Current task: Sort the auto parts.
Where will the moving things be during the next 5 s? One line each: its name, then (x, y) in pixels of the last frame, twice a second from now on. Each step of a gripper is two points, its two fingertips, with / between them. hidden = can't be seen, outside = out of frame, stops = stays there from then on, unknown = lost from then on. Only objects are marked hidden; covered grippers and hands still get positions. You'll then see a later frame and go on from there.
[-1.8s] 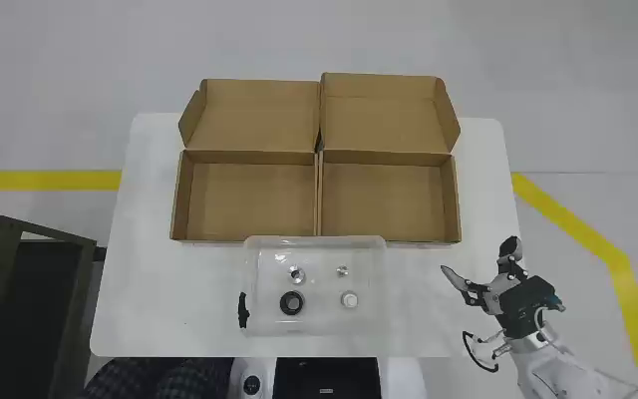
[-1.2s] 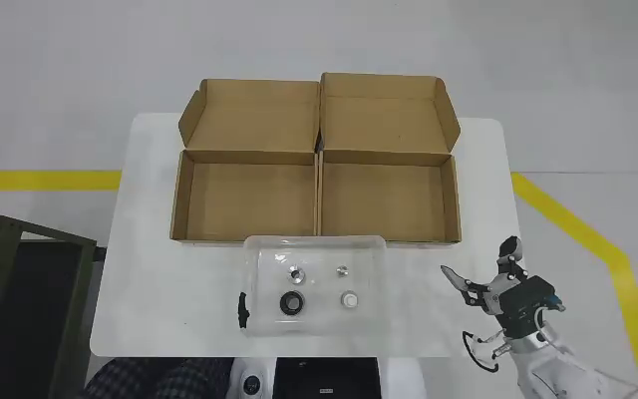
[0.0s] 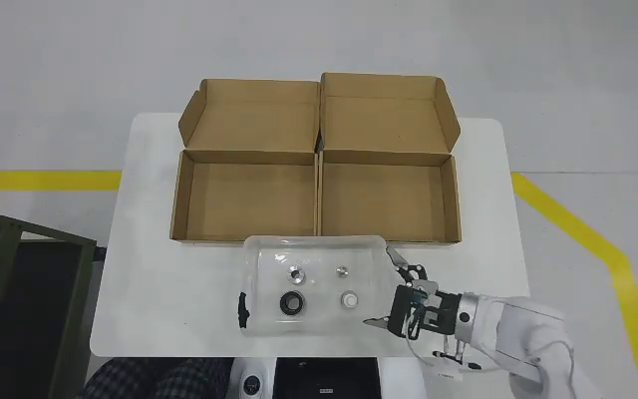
white plastic bottle: (349, 299) (349, 299) (349, 299) (349, 299) (349, 299) (348, 293) (349, 258) (359, 235) (373, 218) (370, 205) (359, 191)
robot's right gripper: (364, 325)/(383, 251) (349, 330)/(359, 255) (345, 324)/(352, 255) (344, 315)/(347, 276) (341, 310)/(342, 290) (342, 306)/(343, 284) (336, 274)/(341, 251) (363, 223)/(371, 204) (368, 217)/(375, 199) (366, 216)/(374, 199) (348, 194)/(359, 181)

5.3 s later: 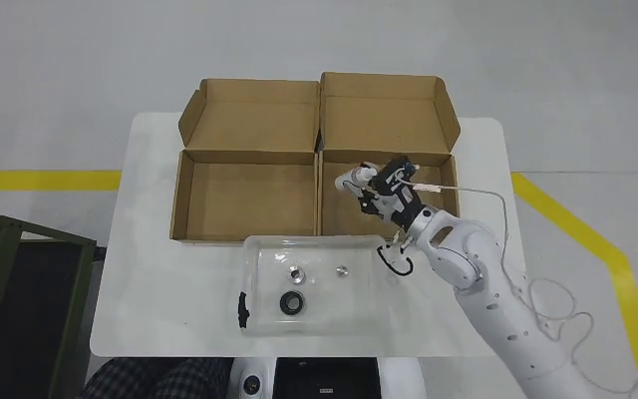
small silver-capped vial: (342, 271) (342, 271) (342, 271) (342, 271) hidden hidden hidden hidden hidden (315, 268) (327, 251)
robot's right gripper: (344, 182)/(357, 171) (337, 175)/(349, 165) (331, 183)/(353, 164) (320, 212)/(365, 165) (307, 278)/(337, 213) (321, 307)/(342, 240) (326, 312)/(347, 250) (330, 288)/(341, 258) (327, 276)/(329, 271) (312, 276)/(313, 270) (323, 242)/(325, 236)

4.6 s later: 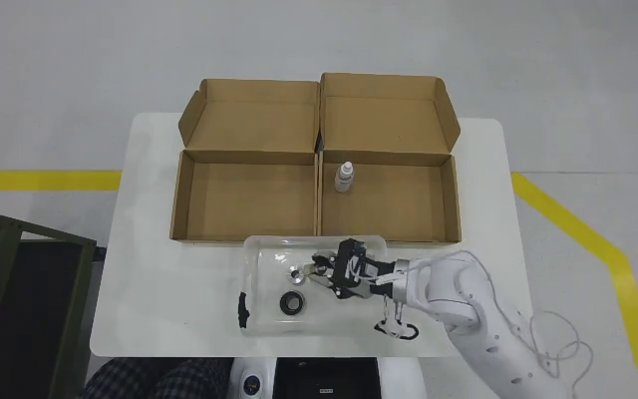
small silver-capped vial: (315, 268) (330, 246) (346, 224) (346, 219) (362, 203) (365, 196) (368, 189) stops
robot's right gripper: (310, 271)/(311, 266) (330, 237)/(332, 231) (346, 225)/(348, 219) (345, 221)/(347, 215) (352, 202)/(355, 198) (360, 190)/(363, 186) (365, 186)/(368, 184) (360, 190)/(365, 185) (345, 198)/(377, 171) (335, 216)/(378, 172) (298, 276)/(324, 207)

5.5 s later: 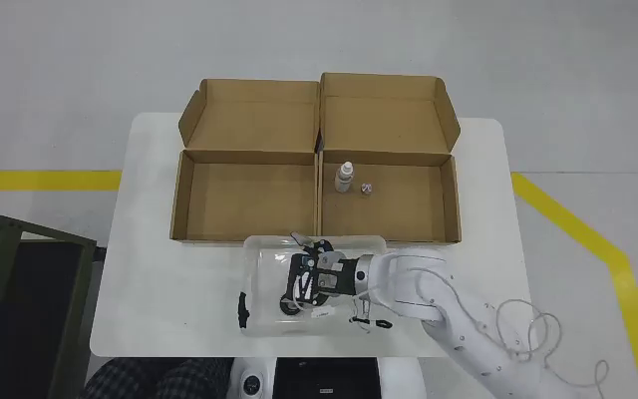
silver metal bushing: hidden hidden (296, 275) (296, 275) (295, 274) hidden hidden hidden (294, 267) (292, 253) (330, 219)
robot's right gripper: (284, 305)/(294, 236) (285, 294)/(291, 242) (292, 284)/(297, 247) (294, 286)/(298, 252) (290, 286)/(295, 248) (291, 291)/(296, 254) (291, 293)/(295, 254) (290, 284)/(292, 266) (284, 279)/(287, 261) (282, 263)/(286, 242) (321, 228)/(327, 209)

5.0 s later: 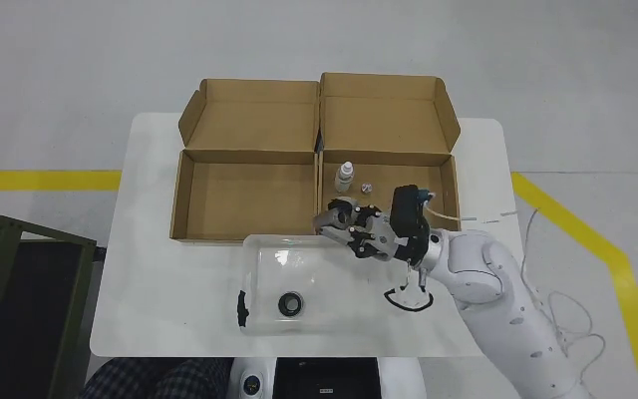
silver metal bushing: (330, 219) (355, 212) (358, 211) (328, 209) (308, 199) (294, 184) stops
robot's right gripper: (321, 228)/(327, 209) (350, 219)/(356, 201) (353, 219)/(358, 200) (319, 218)/(326, 201) (291, 202)/(300, 186) (279, 184)/(290, 170) (277, 180)/(287, 167) (279, 182)/(288, 169) (279, 185)/(291, 168) (264, 189)/(286, 158) (252, 232)/(272, 183)

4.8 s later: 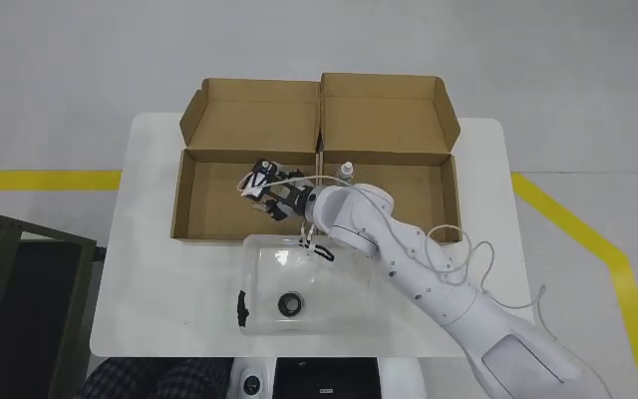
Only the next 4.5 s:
dark metal cylinder: (290, 304) (290, 304) (290, 304) (290, 304) (290, 304) (290, 303) (287, 295) (282, 282) (287, 260) (301, 230)
robot's right gripper: (253, 209)/(277, 167) (259, 275)/(269, 215) (277, 322)/(275, 256) (288, 325)/(288, 264) (286, 329)/(285, 271) (287, 329)/(286, 273) (282, 312)/(281, 284) (276, 300)/(277, 271) (279, 278)/(282, 246) (301, 237)/(305, 210)

